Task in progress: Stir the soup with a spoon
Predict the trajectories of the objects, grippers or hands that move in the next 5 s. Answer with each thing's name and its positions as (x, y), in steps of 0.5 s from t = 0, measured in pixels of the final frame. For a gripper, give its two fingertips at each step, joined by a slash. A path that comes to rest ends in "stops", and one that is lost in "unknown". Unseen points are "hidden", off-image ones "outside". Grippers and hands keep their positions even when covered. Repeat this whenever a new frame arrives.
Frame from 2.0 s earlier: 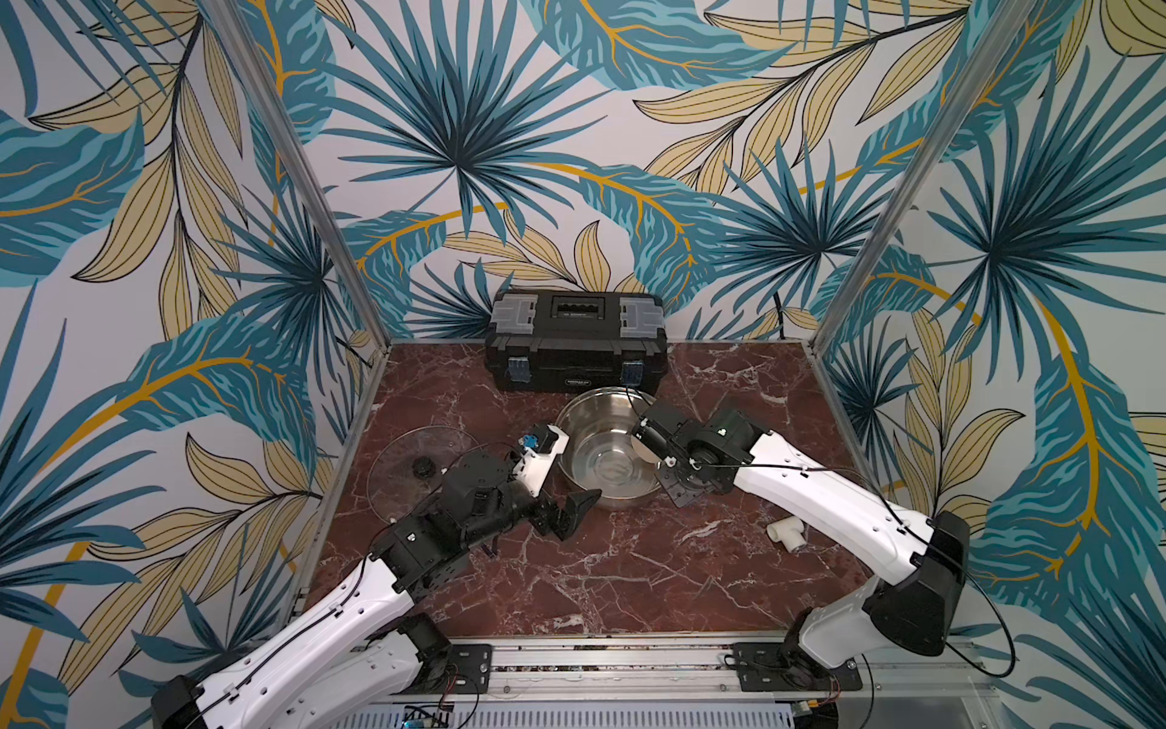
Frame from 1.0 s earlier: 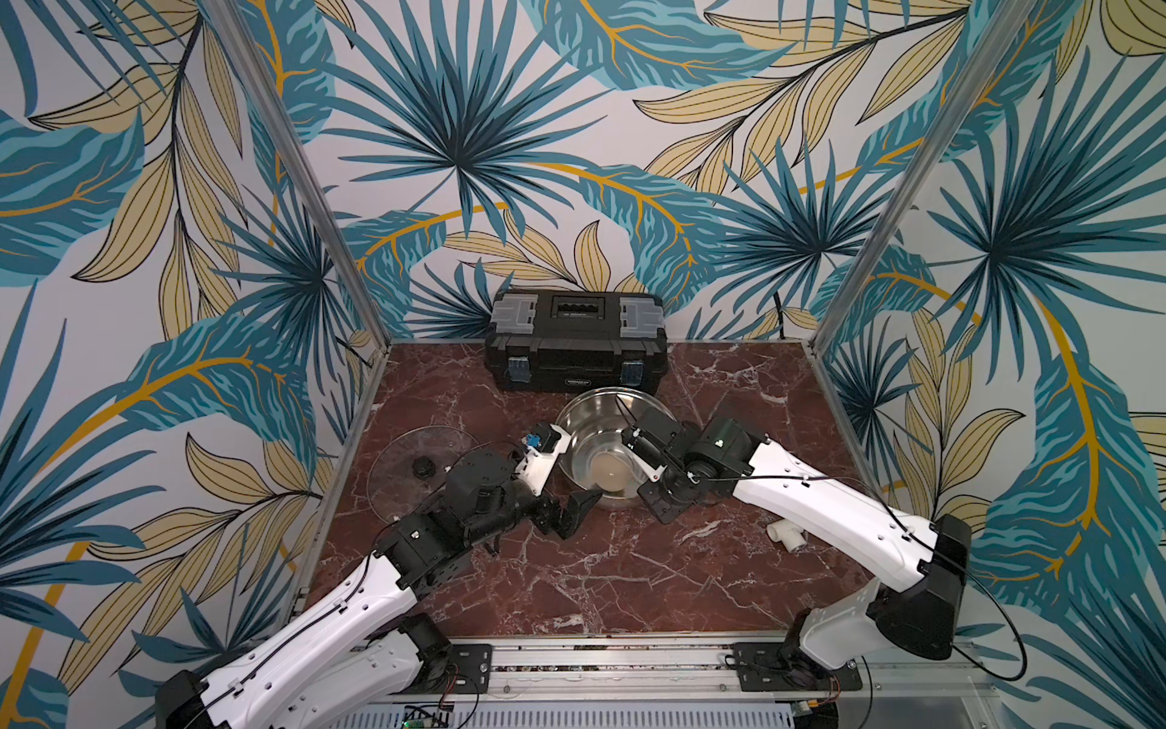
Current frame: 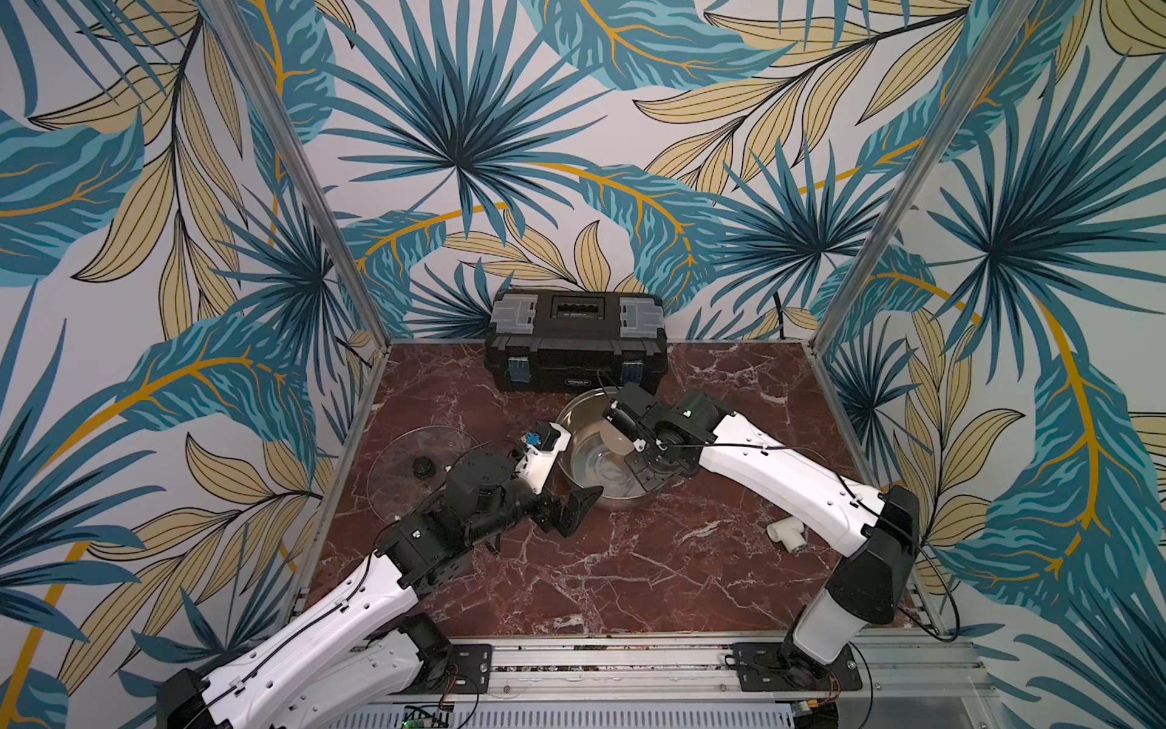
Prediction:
beige ladle: (629, 447) (638, 463) (653, 449) (618, 437) (629, 468) (661, 452) (616, 445) (647, 474) (660, 447) (620, 443) (650, 467)
robot's right gripper: (654, 467)/(656, 465) (655, 490)/(657, 488) (689, 473)/(691, 472) (644, 459)/(646, 457) (661, 495)/(663, 493) (688, 476)/(690, 475) (641, 468)/(644, 466) (675, 502)/(677, 501) (686, 470)/(688, 469) (640, 467)/(642, 466) (680, 497)/(682, 495)

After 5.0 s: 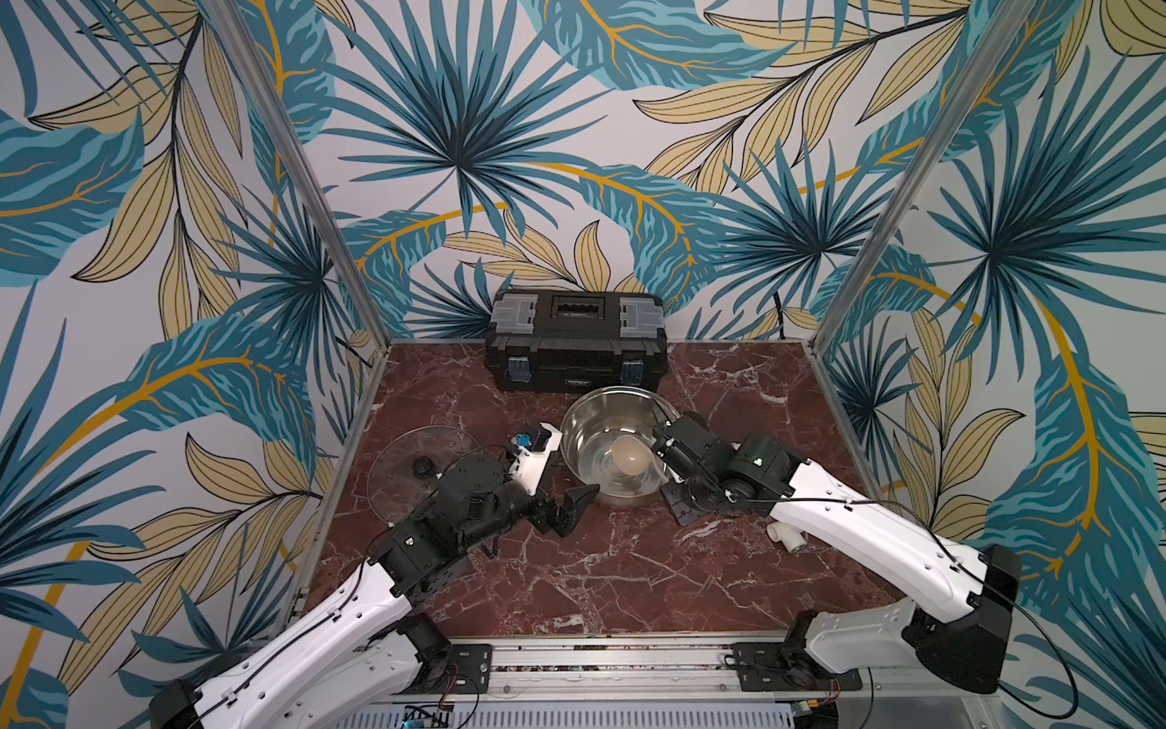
beige ladle: (650, 467) (656, 453) (624, 462) (662, 463) (635, 466) (573, 535) (552, 554) (566, 559) stops
small white plastic fitting: (787, 532) (787, 532) (787, 532) (787, 532) hidden (754, 450) (754, 450) hidden (754, 450) stops
robot's left gripper: (559, 457)/(597, 488) (560, 457)/(598, 488) (559, 458)/(597, 488) (555, 457)/(593, 488) (517, 454)/(562, 482) (489, 454)/(538, 475) (492, 461)/(541, 479) (490, 445)/(542, 468) (420, 441)/(473, 442) (432, 442)/(478, 441) (445, 435)/(489, 437)
robot's right gripper: (680, 497)/(682, 495) (673, 468)/(675, 467) (645, 485)/(647, 483) (696, 496)/(698, 494) (686, 497)/(688, 496) (616, 575)/(617, 574) (595, 572)/(606, 567) (672, 480)/(722, 468) (765, 415)/(818, 421) (740, 437)/(785, 442) (733, 436)/(777, 438)

